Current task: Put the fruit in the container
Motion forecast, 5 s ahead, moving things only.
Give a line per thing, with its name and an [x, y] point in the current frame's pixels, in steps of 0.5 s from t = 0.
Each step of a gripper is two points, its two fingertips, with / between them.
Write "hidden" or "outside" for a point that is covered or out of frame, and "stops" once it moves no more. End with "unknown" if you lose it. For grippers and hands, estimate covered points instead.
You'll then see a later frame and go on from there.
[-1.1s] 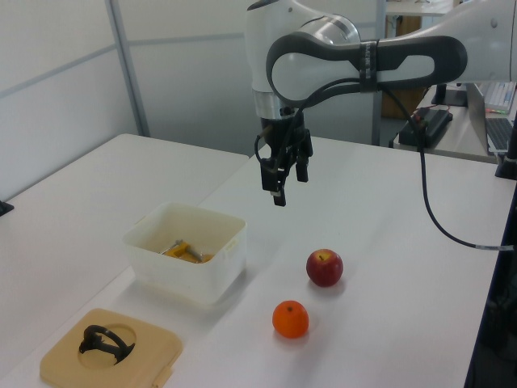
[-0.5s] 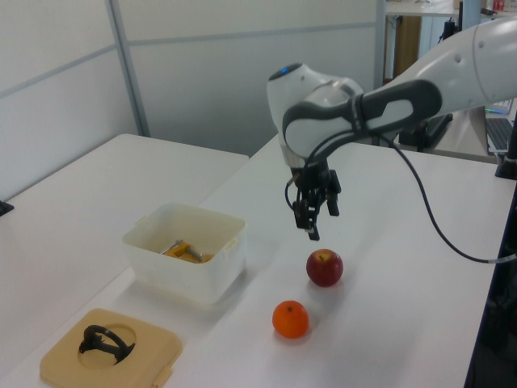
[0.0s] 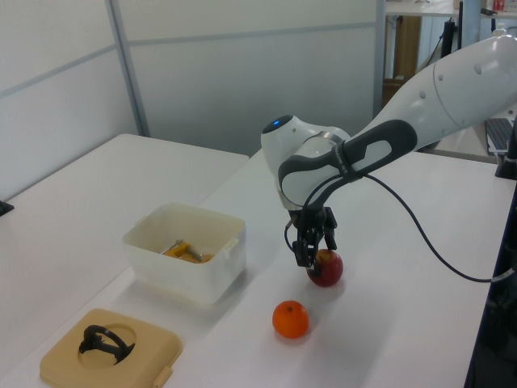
red apple: [325, 268] [306, 248] [255, 216] [211, 215] [221, 247] stops
orange: [291, 319] [291, 319] [291, 319] [291, 319] [291, 319] [291, 319] [291, 319] [287, 314] [263, 277] [226, 233] [207, 231]
gripper: [332, 250]/[316, 274] [326, 249]/[312, 270] [266, 191]/[250, 213] [218, 201]/[199, 222] [236, 222]/[212, 245] [276, 260]/[259, 290] [291, 296]/[279, 328] [295, 304]/[287, 331] [272, 264]/[261, 289] [232, 212]/[215, 233] [221, 221]/[198, 243]

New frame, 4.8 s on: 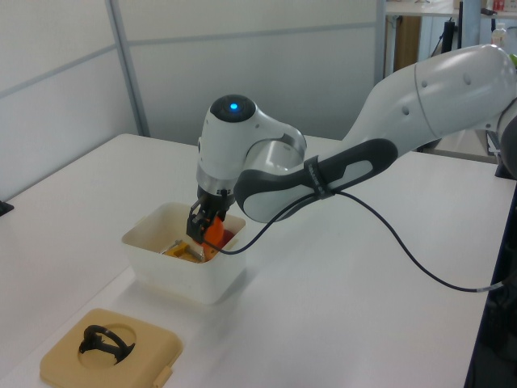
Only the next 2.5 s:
gripper: [219, 219]/[199, 239] [230, 220]/[203, 244] [279, 207]/[253, 231] [313, 177]/[290, 197] [317, 162]/[293, 180] [322, 144]/[297, 161]

